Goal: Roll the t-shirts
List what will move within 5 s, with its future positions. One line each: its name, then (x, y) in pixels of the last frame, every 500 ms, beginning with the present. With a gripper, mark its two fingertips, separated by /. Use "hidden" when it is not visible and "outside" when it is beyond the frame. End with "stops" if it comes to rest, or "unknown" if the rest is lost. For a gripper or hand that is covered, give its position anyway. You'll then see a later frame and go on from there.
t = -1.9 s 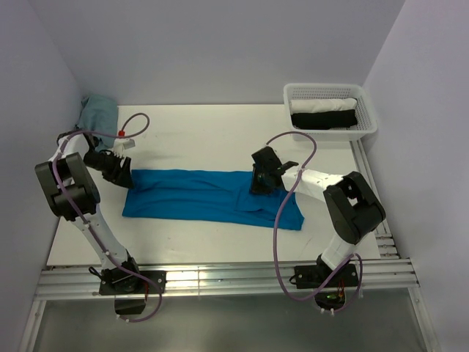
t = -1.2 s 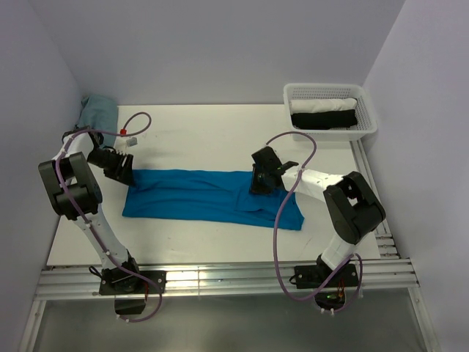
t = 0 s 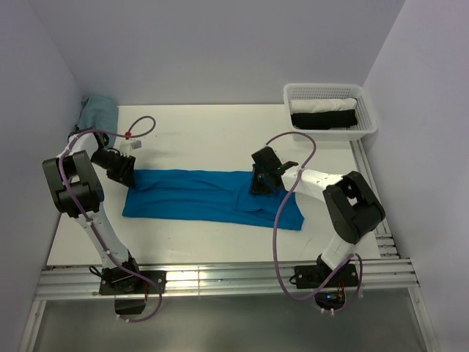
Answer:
robot's left gripper: (132, 186)/(136, 187) (130, 172)/(130, 172) (126, 183)/(126, 183) (125, 186)/(129, 189) (122, 169)/(128, 172) (134, 171)/(139, 173) (130, 174)/(136, 176) (134, 172)/(134, 172) (133, 162)/(133, 162) (129, 165)/(134, 165) (125, 157)/(133, 158)
robot's right gripper: (250, 191)/(254, 192) (252, 191)/(256, 191) (256, 192)/(259, 193) (260, 192)/(264, 193) (266, 188)/(270, 190) (271, 192)/(276, 193) (273, 192)/(277, 194) (276, 193)/(281, 195) (280, 193)/(284, 195) (281, 190)/(287, 193) (283, 184)/(299, 192)

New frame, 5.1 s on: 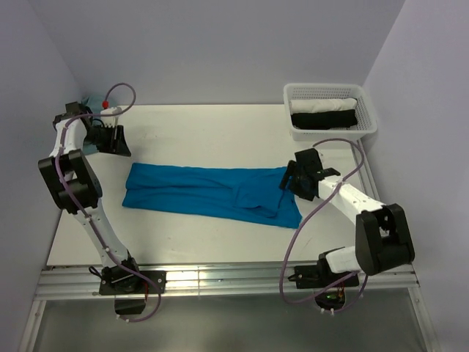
blue t-shirt: (213, 193) (213, 193) (228, 194) (248, 194) (253, 193) (254, 193) (254, 193) (253, 193) (253, 193) (251, 194) (247, 196)
robot's left gripper: (123, 153)/(131, 154) (117, 153)/(125, 154) (117, 159)/(124, 160) (126, 169)/(132, 170) (149, 171)/(154, 172) (161, 170)/(167, 170) (169, 169)/(174, 169) (173, 172)/(175, 172) (175, 173)/(175, 173) (165, 178)/(165, 178) (160, 177)/(161, 177)
robot's right gripper: (282, 188)/(299, 195) (283, 197)/(286, 198) (306, 199)/(306, 199) (329, 196)/(336, 199) (277, 174)/(287, 179) (179, 182)/(188, 183) (162, 197)/(171, 197) (160, 209)/(170, 209) (170, 210)/(170, 210) (162, 219)/(162, 219) (161, 218)/(161, 218)

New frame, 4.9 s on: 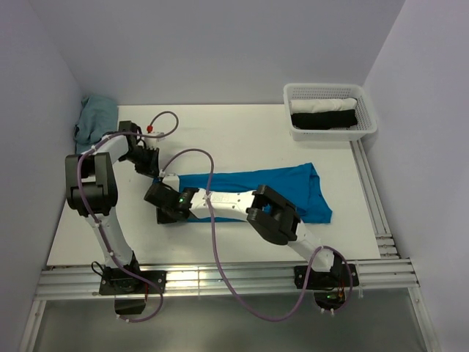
robot's left gripper: (160, 178)/(160, 178) (164, 168)/(169, 169) (168, 161)/(175, 162) (150, 156)/(156, 156) (150, 171)/(158, 170) (153, 180)/(162, 179) (165, 177)/(165, 177) (172, 166)/(172, 166) (189, 172)/(189, 172) (188, 170)/(197, 175) (190, 154)/(202, 158)
robot's right gripper: (161, 220)/(161, 220) (161, 214)/(161, 214) (171, 210)/(171, 210) (181, 212)/(181, 212) (182, 212)/(182, 212) (182, 212)/(182, 212) (183, 211)/(183, 211) (180, 207)/(180, 207) (188, 215)/(193, 216) (184, 192)/(187, 193) (186, 184)/(193, 184)

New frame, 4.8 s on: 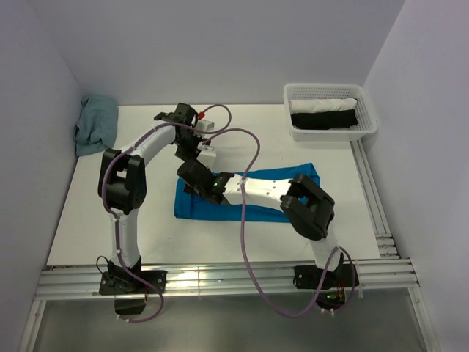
robot's left gripper: (191, 163)/(202, 168) (180, 152)/(191, 154) (173, 170)/(182, 171) (177, 178)/(184, 178) (178, 178)/(185, 178) (173, 172)/(180, 171) (173, 172)/(180, 171) (172, 174)/(179, 173) (172, 174)/(179, 173) (175, 169)/(182, 169) (177, 163)/(185, 162)
robot's right gripper: (186, 184)/(188, 184) (192, 184)/(193, 184) (199, 189)/(199, 189) (195, 182)/(201, 183) (196, 158)/(207, 162) (187, 167)/(198, 171) (187, 171)/(187, 172) (187, 175)/(187, 175) (187, 178)/(187, 178) (178, 165)/(178, 165) (179, 168)/(179, 168)

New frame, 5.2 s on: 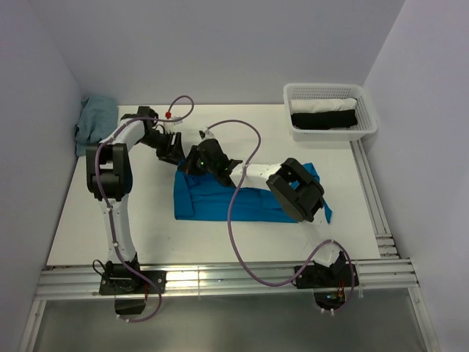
robot's left gripper: (180, 164)/(187, 164) (182, 172)/(182, 172) (179, 169)/(180, 169) (173, 176)/(179, 176) (179, 184)/(183, 184) (181, 184)/(184, 184) (182, 184)/(184, 184) (181, 184)/(184, 184) (180, 182)/(183, 182) (178, 176)/(186, 177) (171, 164)/(179, 164)
robot's right gripper: (179, 168)/(179, 168) (185, 176)/(185, 176) (191, 176)/(191, 176) (190, 170)/(191, 171) (197, 174)/(205, 176) (173, 185)/(182, 186) (174, 188)/(182, 188) (176, 194)/(185, 194) (175, 200)/(185, 199) (182, 202)/(182, 202) (186, 202)/(186, 202)

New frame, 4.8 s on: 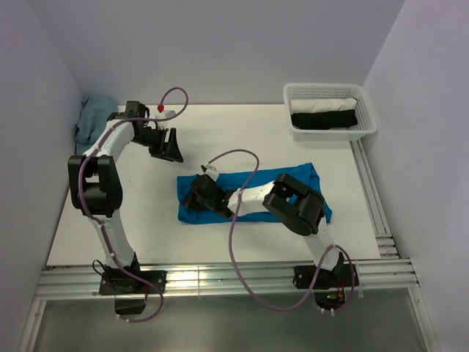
robot's left gripper: (174, 160)/(183, 161) (175, 184)/(182, 184) (183, 183)/(189, 183) (186, 183)/(186, 183) (182, 180)/(182, 180) (183, 180)/(183, 180) (184, 180)/(184, 180) (185, 180)/(185, 180) (185, 179)/(187, 180) (186, 165)/(195, 169) (171, 183)/(178, 182)
robot's right gripper: (183, 203)/(183, 203) (186, 201)/(186, 201) (185, 199)/(185, 199) (188, 200)/(191, 202) (181, 202)/(189, 204) (169, 202)/(181, 204) (175, 207)/(187, 207) (177, 210)/(186, 209) (190, 212)/(190, 212) stops

